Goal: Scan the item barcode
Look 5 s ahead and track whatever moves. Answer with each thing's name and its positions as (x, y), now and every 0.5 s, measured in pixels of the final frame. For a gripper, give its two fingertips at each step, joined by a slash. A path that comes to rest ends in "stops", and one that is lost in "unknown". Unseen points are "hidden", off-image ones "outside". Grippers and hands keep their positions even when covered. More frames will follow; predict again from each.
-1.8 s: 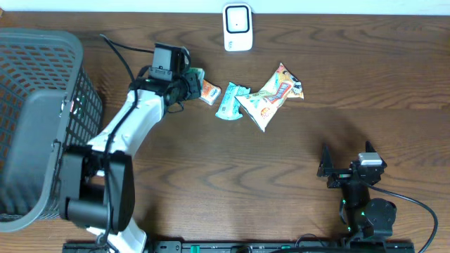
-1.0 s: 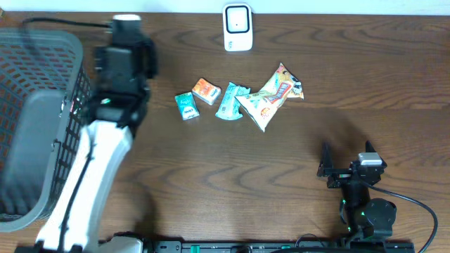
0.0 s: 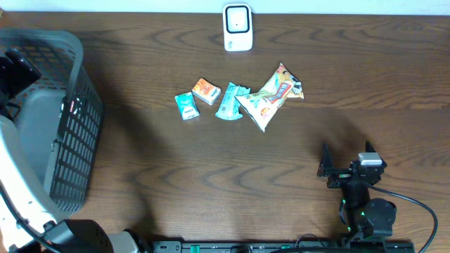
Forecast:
robot's left gripper: outside/(24, 64) (16, 111)/(40, 82) (36, 122)/(62, 100) (51, 110)/(84, 100) (55, 108)/(88, 104) (61, 108)/(87, 105) (61, 108)/(86, 105) (51, 117)/(73, 111) (46, 116)/(68, 109) outside/(26, 67) (64, 27)/(90, 22)

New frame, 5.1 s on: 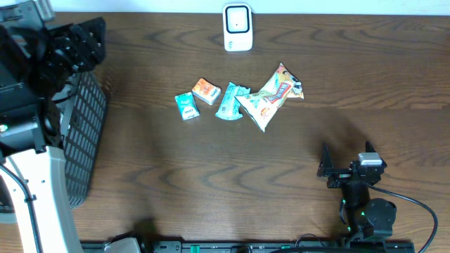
dark packet with round white label: hidden (61, 106) (72, 102) (72, 102) hidden hidden hidden (60, 109) (60, 109) hidden hidden
robot's left gripper: (76, 25)/(102, 21) outside/(11, 47) (3, 102)/(30, 76) (31, 111)/(56, 87) (56, 105)/(74, 90) (58, 110)/(74, 97) (34, 125)/(53, 112) (36, 114)/(62, 95) (41, 110)/(71, 98) (45, 112)/(75, 103) (52, 113)/(76, 105)

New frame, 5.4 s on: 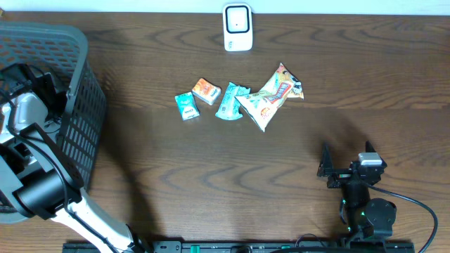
dark packet with round white label: hidden (60, 109) (60, 109) hidden hidden hidden hidden hidden hidden hidden (134, 38)
robot's left gripper: (53, 115)/(76, 107) (30, 98)/(55, 89) (27, 105)/(62, 90) (47, 117)/(79, 106) (47, 116)/(78, 106) (50, 117)/(80, 107) (55, 115)/(75, 109) (56, 118)/(75, 111) (24, 96)/(47, 86) (22, 38)/(51, 28) (141, 53)/(165, 50)

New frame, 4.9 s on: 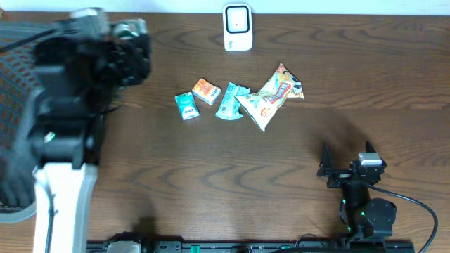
dark packet with round white label: (129, 32) (154, 61) (178, 90) (202, 119) stops
robot's left gripper: (128, 44)/(152, 41) (167, 86)/(187, 84) (187, 110)/(207, 111) (189, 115)/(215, 114) (182, 112)/(211, 111) (159, 104)/(197, 100) (156, 114)/(193, 110) stops
robot's right gripper: (326, 143)/(365, 142) (326, 143)/(365, 142) (326, 143)/(365, 142) (326, 143)/(365, 142) (326, 143)/(365, 142) (326, 143)/(365, 142) (326, 143)/(365, 142) (326, 143)/(365, 142) (316, 145)/(352, 140) (325, 151)/(345, 133) (344, 132)/(376, 113)

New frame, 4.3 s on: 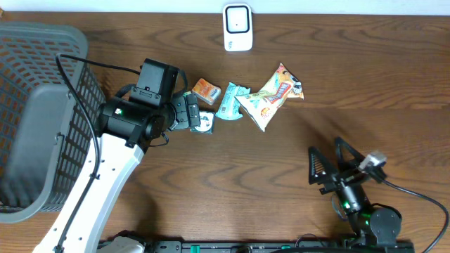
pale yellow snack bag: (271, 98) (271, 98) (271, 98) (271, 98) (271, 98) (271, 98) (273, 108) (272, 106) (268, 110) (269, 108) (270, 106)
robot's right gripper: (312, 147)/(336, 138) (340, 153)/(365, 130) (320, 83)/(354, 75) (289, 72)/(307, 77) (268, 81)/(269, 81) (272, 94)/(272, 94) (275, 117)/(275, 117) (277, 86)/(277, 86) (258, 120)/(258, 120) (266, 106)/(266, 106) (277, 71)/(277, 71)

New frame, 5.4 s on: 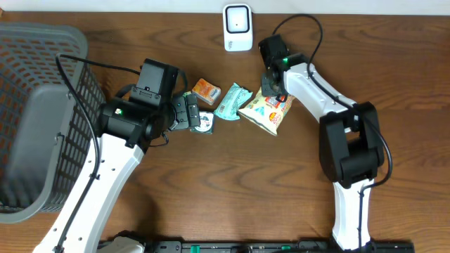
pale yellow snack bag: (271, 105) (270, 111) (270, 113) (272, 114) (273, 114) (273, 114) (273, 114) (273, 114) (273, 114) (274, 114) (279, 118)
robot's right gripper: (278, 88)/(278, 88) (285, 88)/(286, 88) (260, 103)/(263, 102) (282, 129)/(282, 129) (273, 99)/(280, 98) (269, 130)/(269, 130) (296, 114)/(301, 115) (274, 87)/(292, 88) (268, 72)/(296, 72) (270, 88)/(288, 87) (286, 94)/(304, 93)

